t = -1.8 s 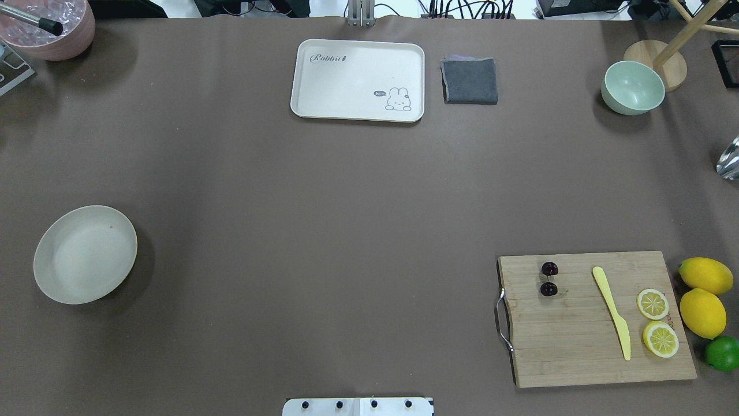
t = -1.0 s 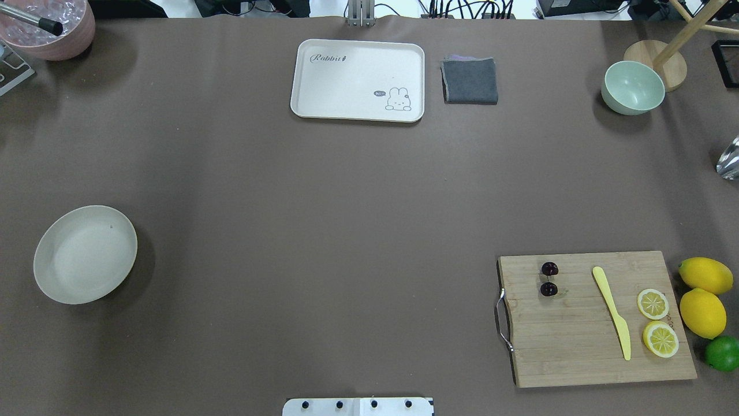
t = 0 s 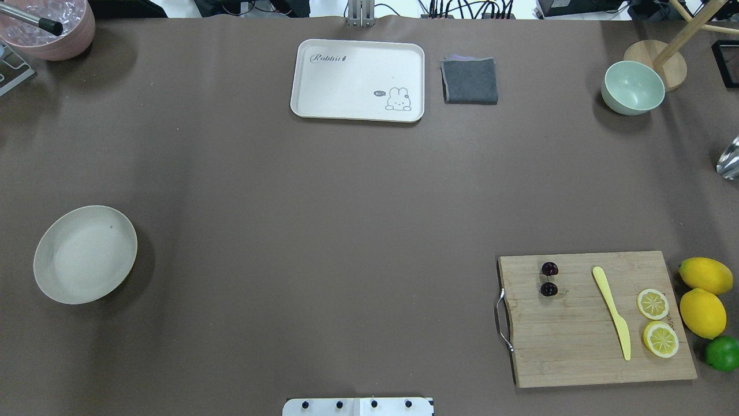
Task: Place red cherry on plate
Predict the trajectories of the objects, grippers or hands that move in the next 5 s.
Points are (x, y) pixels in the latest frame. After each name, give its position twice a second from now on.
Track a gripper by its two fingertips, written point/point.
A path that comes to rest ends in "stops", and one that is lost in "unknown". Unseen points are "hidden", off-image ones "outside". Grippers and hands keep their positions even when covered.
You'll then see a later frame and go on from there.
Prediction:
robot's left gripper: outside outside outside outside outside outside outside outside (10, 220)/(41, 225) (44, 244)/(71, 249) (49, 261)/(54, 262)

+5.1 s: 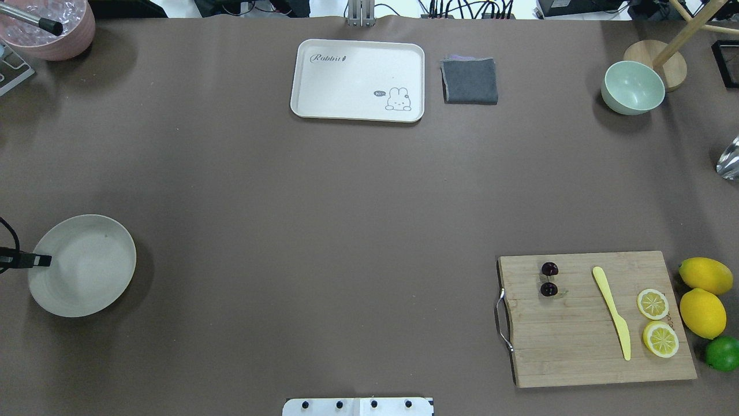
round cream plate: (82, 266) (97, 245) (161, 194) (270, 190) (343, 217) (353, 234) (357, 240) stops
robot's left gripper: (46, 261)/(51, 262) (54, 243)/(56, 243) (118, 192)/(120, 191) (236, 188)/(238, 187) (311, 240)/(313, 240) (316, 253)/(319, 252) (299, 236)/(319, 228) (274, 206)/(309, 194) (263, 192)/(300, 191) stops
robot's right gripper: outside outside outside outside outside (699, 150)/outside (634, 157)/(682, 157) (571, 198)/(621, 200) (543, 247)/(589, 251) (533, 266)/(578, 268) (532, 268)/(569, 269)

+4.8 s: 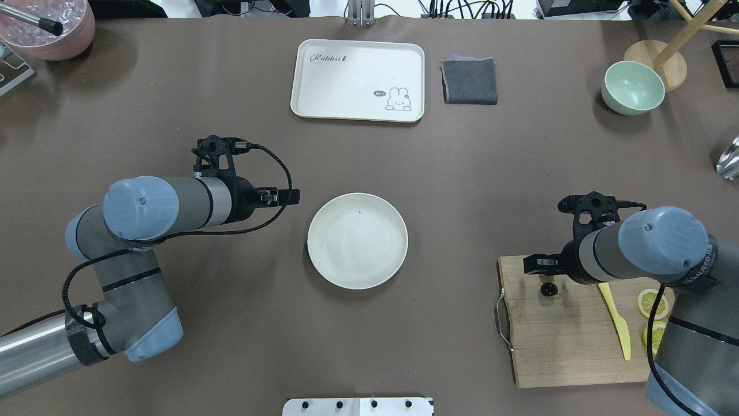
pair of dark red cherries: (550, 278) (550, 278) (535, 271) (510, 261) (443, 249) (375, 236) (368, 240) (367, 245) stops
robot's left gripper: (261, 194)/(298, 195) (261, 195)/(298, 196) (261, 196)/(298, 196) (260, 193)/(297, 193) (245, 176)/(282, 175) (198, 149)/(236, 150) (161, 134)/(199, 135) (130, 122)/(168, 125) (47, 105)/(87, 115) outside outside
robot's right gripper: (531, 268)/(572, 270) (533, 268)/(565, 269) (538, 268)/(552, 268) (507, 246)/(521, 247) (440, 225)/(453, 227) (372, 222)/(385, 222) (363, 233)/(376, 234) (344, 228)/(379, 232) (372, 176)/(419, 185) (519, 115)/(570, 119) (688, 135)/(738, 130)

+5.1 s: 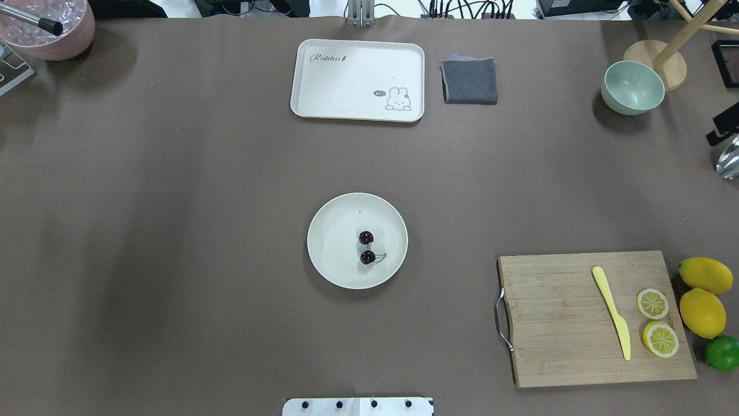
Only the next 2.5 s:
robot's right gripper: (719, 142)/outside outside outside stops

